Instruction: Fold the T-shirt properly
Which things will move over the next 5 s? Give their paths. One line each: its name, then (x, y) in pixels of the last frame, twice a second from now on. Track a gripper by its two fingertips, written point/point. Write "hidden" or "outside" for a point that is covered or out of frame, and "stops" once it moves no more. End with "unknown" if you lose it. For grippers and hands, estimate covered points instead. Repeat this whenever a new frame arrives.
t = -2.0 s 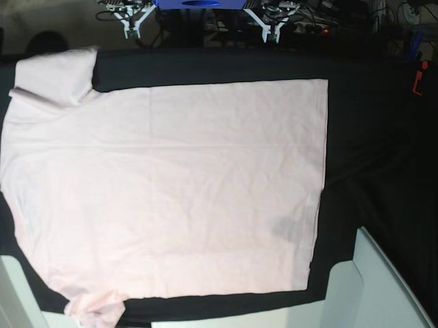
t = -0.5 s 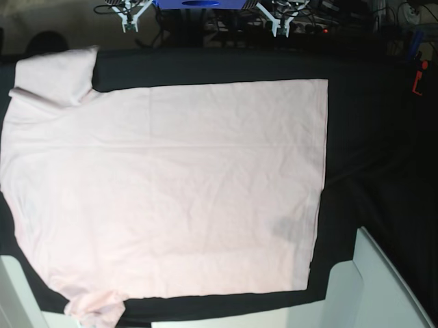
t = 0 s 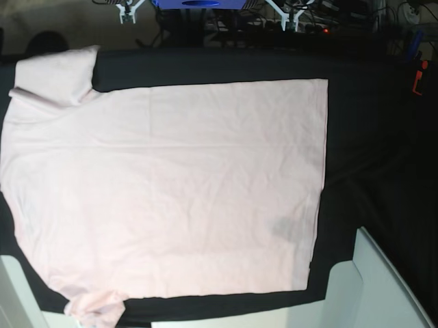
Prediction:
robot's left gripper: outside (308, 3)/(308, 3) (353, 28)/(353, 28) (371, 82)/(371, 82) (374, 97)/(374, 97) stops
robot's right gripper: outside outside outside (8, 52)/(7, 52) (12, 94)/(2, 93) (18, 74)/outside (37, 98)/(20, 90) (31, 84)/(18, 73) (20, 83)/(8, 72) (36, 85)/(22, 76) (37, 83)/(36, 82)

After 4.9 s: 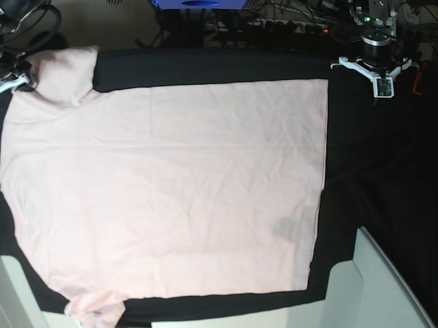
pale pink T-shirt: (157, 184) (157, 184) (157, 184) (157, 184) (157, 184) (159, 182) (162, 178) (166, 174) (162, 172) (159, 175) (158, 185)
robot's left gripper: (374, 98)/(373, 98) (378, 87)/(357, 91) (337, 81)/(312, 81) (338, 77)/(315, 80) (334, 87)/(310, 90) (313, 90)/(299, 91) (306, 85)/(304, 86) (330, 80)/(329, 80) (331, 75)/(329, 75) (328, 91)/(327, 91) (326, 114)/(325, 114)
robot's right gripper: (38, 84)/(35, 82) (38, 83)/(37, 82) (38, 83)/(37, 82) (38, 83)/(37, 82) (38, 83)/(37, 82) (38, 83)/(37, 82) (38, 82)/(37, 82) (26, 62)/(25, 62) (9, 63)/(8, 63) (9, 95)/(8, 95) (12, 123)/(11, 123)

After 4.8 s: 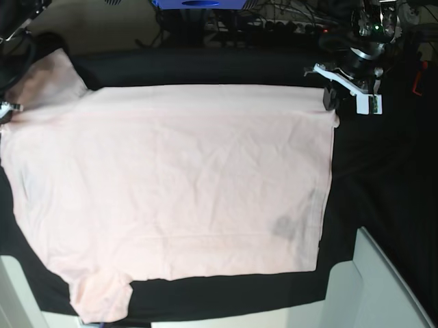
pale pink T-shirt: (157, 180) (158, 192) (158, 197) (159, 199) (159, 200) (160, 201) (160, 202) (160, 204) stops
robot's left gripper: (327, 103)/(325, 103) (332, 123)/(331, 124) (330, 136)/(329, 136) (329, 141)/(328, 141) (328, 150)/(326, 151) (329, 151)/(327, 151) (329, 158)/(327, 158) (328, 164)/(327, 164) (328, 170)/(327, 171) (329, 181)/(328, 181) (332, 181)/(330, 182)
robot's right gripper: (9, 113)/(8, 113) (18, 144)/(17, 144) (17, 156)/(16, 156) (34, 168)/(33, 167) (37, 178)/(36, 178) (37, 178)/(36, 178) (36, 184)/(35, 184) (48, 190)/(47, 189) (47, 195)/(47, 195) (47, 194)/(46, 193) (46, 198)/(45, 197)

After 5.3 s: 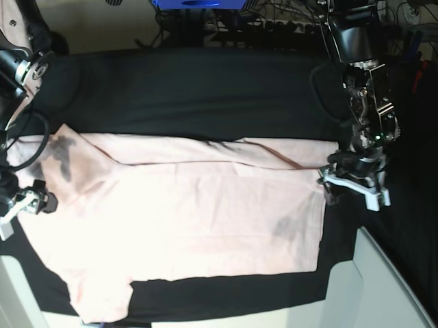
robot's left gripper: (349, 187)/(327, 195) (369, 145)/(347, 152) (359, 112)/(354, 113) (359, 107)/(353, 108) (359, 107)/(353, 108) (359, 107)/(353, 108) (357, 102)/(351, 104) (357, 100)/(352, 102) (357, 100)/(352, 102) (356, 100)/(351, 101) (356, 96)/(350, 97)
robot's right gripper: (55, 205)/(37, 199) (49, 157)/(35, 150) (74, 126)/(57, 116) (79, 138)/(64, 128) (78, 124)/(77, 124) (67, 130)/(60, 126) (78, 130)/(65, 121) (76, 129)/(74, 128) (75, 130)/(74, 129) (78, 163)/(76, 162) (98, 202)/(97, 202)

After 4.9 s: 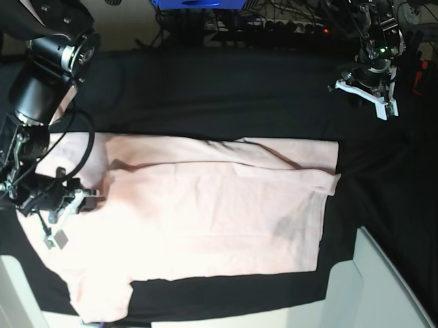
robot's left gripper: (356, 99)/(350, 100) (355, 94)/(350, 96) (355, 94)/(350, 96) (355, 94)/(350, 95) (354, 96)/(349, 98) (357, 95)/(351, 96) (357, 95)/(352, 96) (364, 88)/(336, 96) (356, 127)/(332, 142) (338, 136)/(317, 154) (325, 143)/(303, 160)
robot's right gripper: (93, 201)/(92, 201) (117, 211)/(115, 211) (117, 237)/(115, 237) (68, 232)/(45, 223) (36, 160)/(25, 140) (28, 154)/(24, 133) (34, 172)/(30, 151) (35, 166)/(35, 165) (35, 165)/(35, 165) (38, 164)/(38, 163) (38, 164)/(38, 163)

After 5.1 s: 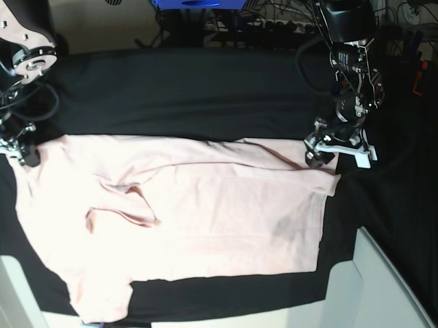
pale pink T-shirt: (162, 208) (162, 208) (162, 193) (168, 166) (179, 148) (183, 141) stops
robot's left gripper: (323, 145)/(307, 158) (316, 146)/(315, 146) (322, 123)/(321, 124) (337, 92)/(336, 93) (348, 78)/(347, 79) (363, 62)/(349, 70) (411, 53)/(391, 67) (391, 120)/(360, 123) (396, 137)/(366, 141) (406, 129)/(378, 134) (413, 127)/(385, 133)
robot's right gripper: (38, 164)/(38, 163) (38, 164)/(38, 163) (26, 140)/(26, 139) (21, 104)/(20, 104) (30, 88)/(29, 87) (39, 80)/(33, 71) (10, 58)/(1, 49) (22, 161)/(10, 159) (32, 199)/(14, 190) (50, 187)/(30, 175) (52, 178)/(40, 172)

